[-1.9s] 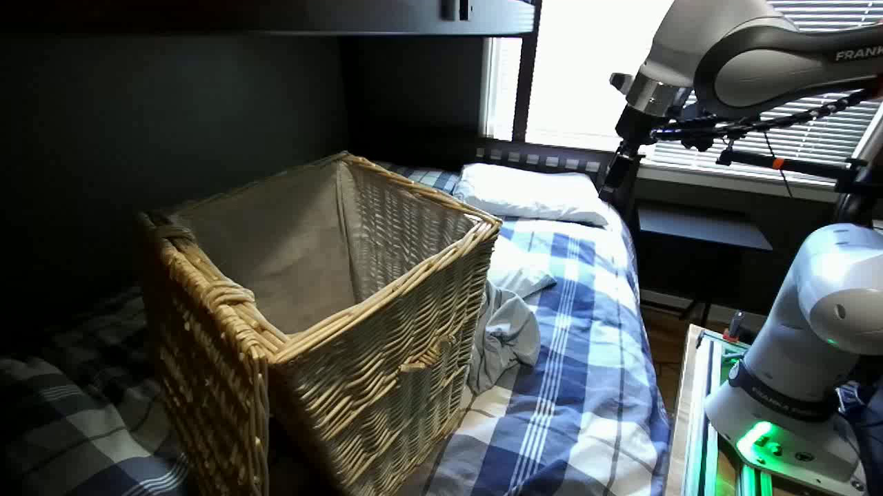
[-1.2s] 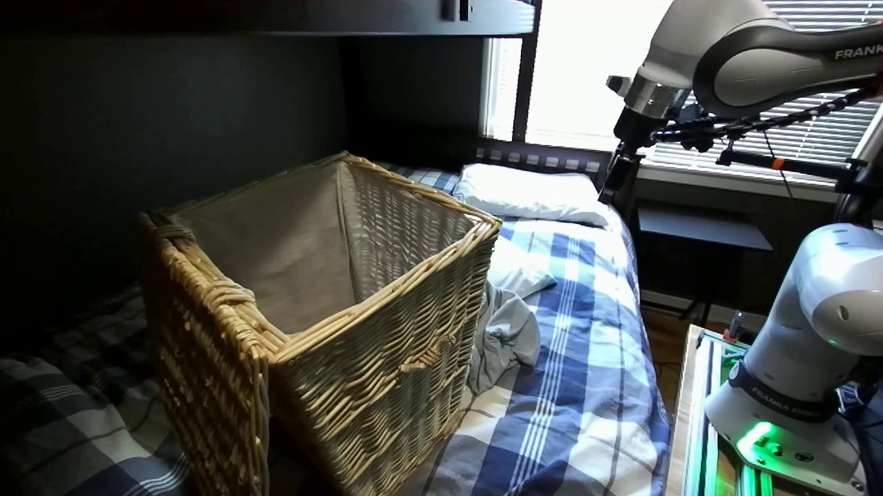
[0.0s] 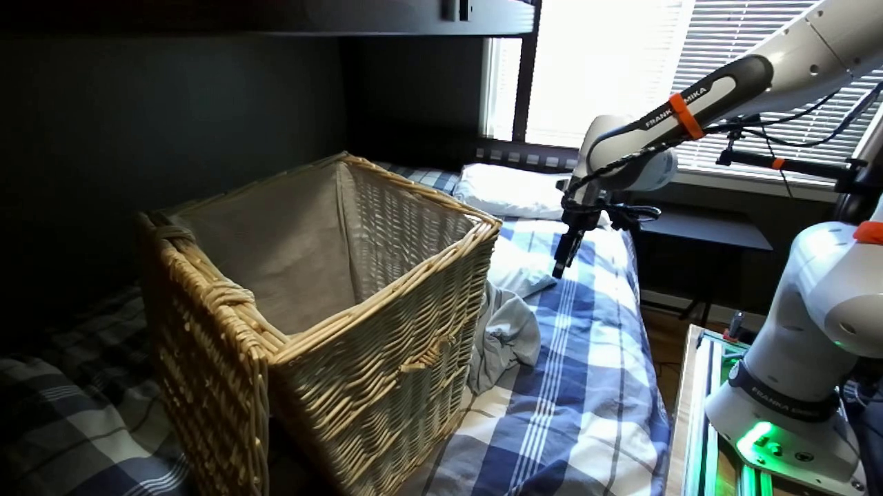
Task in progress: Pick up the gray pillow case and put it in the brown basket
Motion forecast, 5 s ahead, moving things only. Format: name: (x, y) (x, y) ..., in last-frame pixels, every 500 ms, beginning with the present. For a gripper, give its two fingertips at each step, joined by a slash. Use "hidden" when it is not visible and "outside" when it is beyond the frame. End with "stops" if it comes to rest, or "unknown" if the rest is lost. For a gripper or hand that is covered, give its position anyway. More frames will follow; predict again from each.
gray pillow case: (497, 331) (497, 331) (497, 331) (497, 331) (497, 331) (497, 332) (497, 332) (497, 333) (497, 333) (496, 326) (492, 309)
gripper: (566, 266)/(557, 277) (562, 267)/(553, 278) (549, 273)/(535, 284) (546, 286)/(528, 296) (533, 295)/(520, 299) (518, 303)/(516, 304) (517, 295)/(504, 299) (519, 290)/(498, 294) (515, 305)/(505, 308) (505, 298)/(504, 298) (489, 247)/(489, 247)

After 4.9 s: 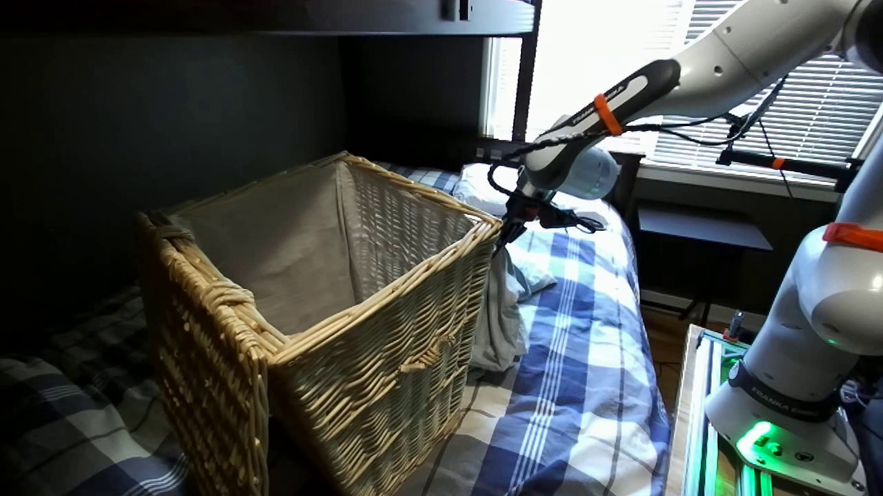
gray pillow case: (493, 314) (487, 273) (478, 230) (469, 186) (454, 156) (425, 162) (402, 172) (427, 209) (448, 241) stops
gripper: (492, 256)/(491, 256) (478, 175)/(477, 175) (478, 135)/(478, 135) (471, 113)/(471, 113) outside outside (277, 42)/(277, 42) (292, 124)/(287, 138) (380, 135)/(377, 160) (448, 113)/(457, 127) (494, 115)/(513, 116)

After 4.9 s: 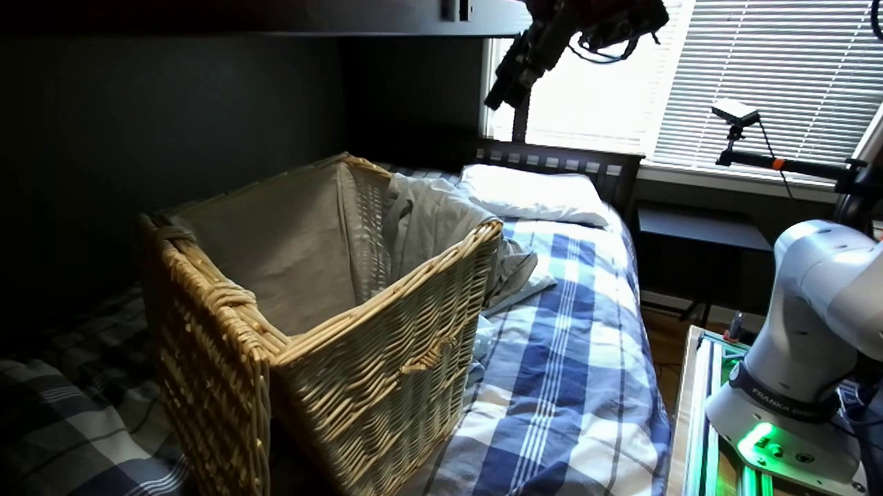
gray pillow case: (447, 241) (447, 241) (447, 241) (447, 241) (447, 241) (446, 242) (444, 243) (442, 243) (439, 236) (437, 207) (419, 201)
gripper: (491, 108)/(510, 108) (497, 152)/(513, 164) (501, 170)/(524, 181) (512, 213)/(542, 224) (508, 237)/(535, 252) (493, 244)/(519, 262) (483, 255)/(510, 273) (485, 279)/(496, 285) (481, 259)/(482, 260) (468, 154)/(469, 155) (431, 120)/(432, 122)

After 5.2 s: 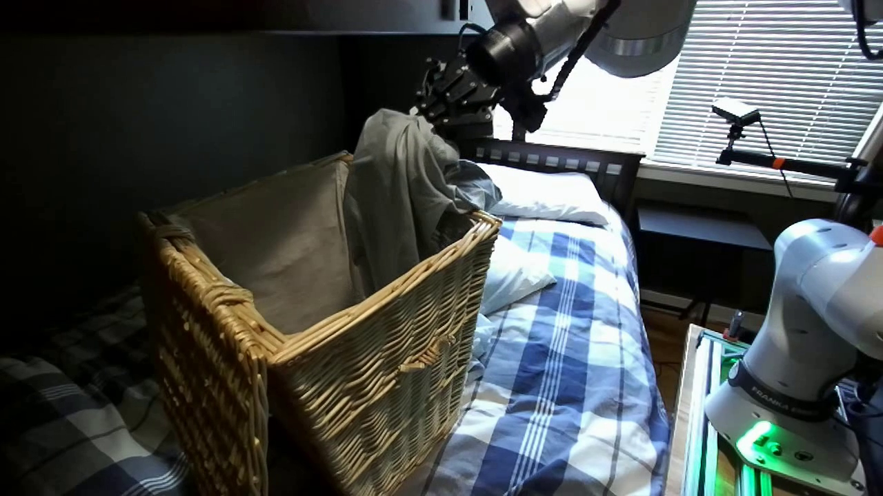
gray pillow case: (408, 204) (411, 244) (422, 242) (429, 235) (429, 234) (429, 234) (429, 234) (427, 232) (426, 227) (407, 245) hidden
gripper: (401, 142)/(402, 144) (351, 217)/(364, 229) (355, 203)/(392, 231) (415, 119)/(450, 142) (483, 132)/(509, 143) (493, 180)/(517, 190) (468, 185)/(494, 198) (463, 194)/(476, 200) (464, 180)/(464, 180) (423, 163)/(425, 164) (390, 161)/(418, 179)

